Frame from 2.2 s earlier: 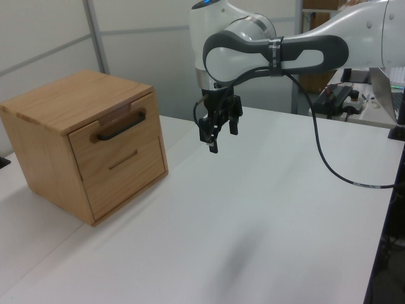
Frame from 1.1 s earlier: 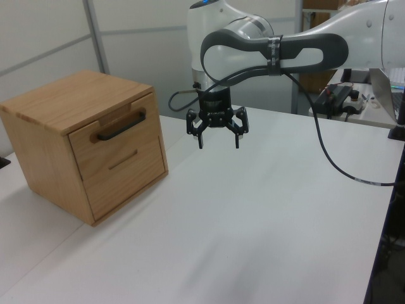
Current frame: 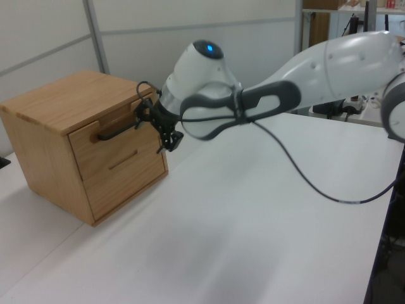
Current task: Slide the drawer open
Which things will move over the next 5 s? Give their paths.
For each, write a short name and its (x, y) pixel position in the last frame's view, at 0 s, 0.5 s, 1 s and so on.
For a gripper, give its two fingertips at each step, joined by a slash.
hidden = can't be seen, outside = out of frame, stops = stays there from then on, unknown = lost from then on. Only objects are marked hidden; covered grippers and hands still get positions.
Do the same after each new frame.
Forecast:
wooden drawer with black handle: (115, 134) (115, 134) (115, 134) (115, 135) (116, 136) (121, 139) (127, 143) (131, 146) (136, 149) (142, 153) (145, 154)
gripper: (160, 151)/(139, 129) (145, 140)/(130, 115) (132, 129)/(126, 117) (129, 130)/(126, 125) (131, 131)/(128, 126) (140, 135)/(137, 130) (149, 140)/(145, 135) (159, 145)/(155, 140) (169, 151)/(165, 148) (180, 157)/(175, 154) (189, 151)/(187, 149)

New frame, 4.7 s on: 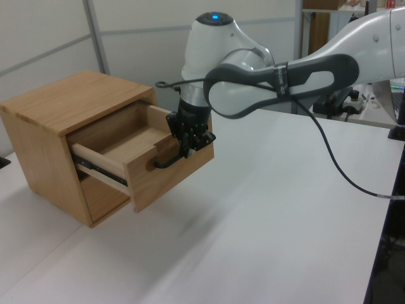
gripper: (187, 156)/(182, 153) (194, 150)/(190, 148) (214, 153)/(193, 145) (234, 152)/(199, 157) (232, 148)/(202, 162) (231, 147)/(206, 163) (230, 147)/(207, 161) (229, 146)/(207, 160) (229, 148)/(207, 163) (226, 149)/(204, 164) (225, 150)/(204, 164)

